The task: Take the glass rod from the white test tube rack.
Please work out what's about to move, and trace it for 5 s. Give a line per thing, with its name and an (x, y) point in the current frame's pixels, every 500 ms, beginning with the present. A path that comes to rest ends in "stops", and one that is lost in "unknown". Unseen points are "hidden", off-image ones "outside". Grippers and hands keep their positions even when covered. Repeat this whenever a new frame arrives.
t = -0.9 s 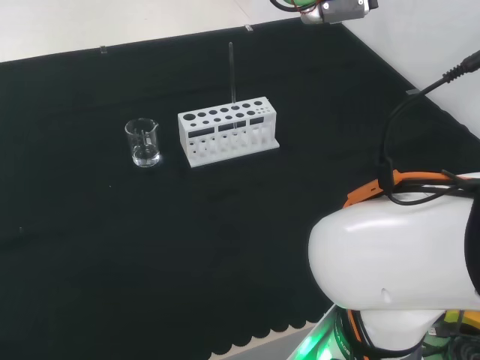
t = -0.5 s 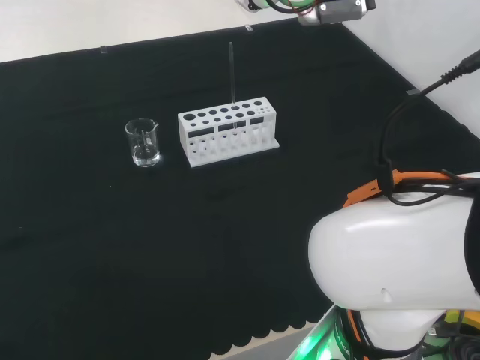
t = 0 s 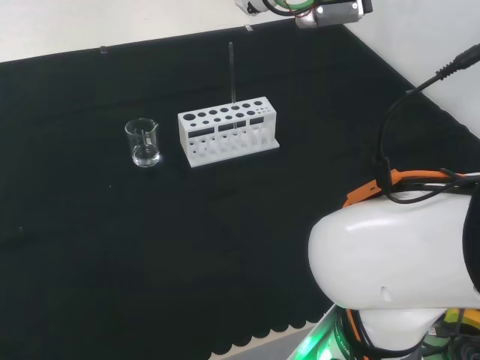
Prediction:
robot's hand: outside outside outside outside outside outside outside outside outside (223, 10) (226, 21)

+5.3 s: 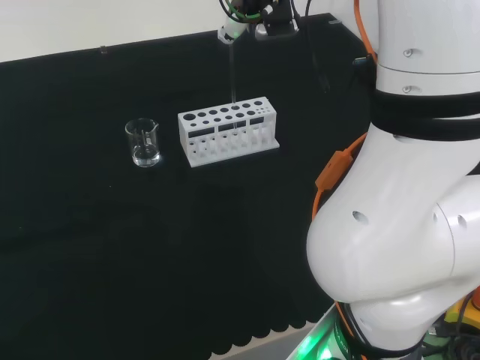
clear glass rod: (233, 92) (233, 92) (233, 92) (233, 92) (233, 92) (233, 92) (234, 92) (234, 84) (232, 71) (231, 62) (227, 55)
robot's hand: (227, 26) (226, 35) (227, 43) (228, 50) (228, 54) (228, 57) (228, 56) (234, 53) (231, 34) (232, 31) (228, 18)

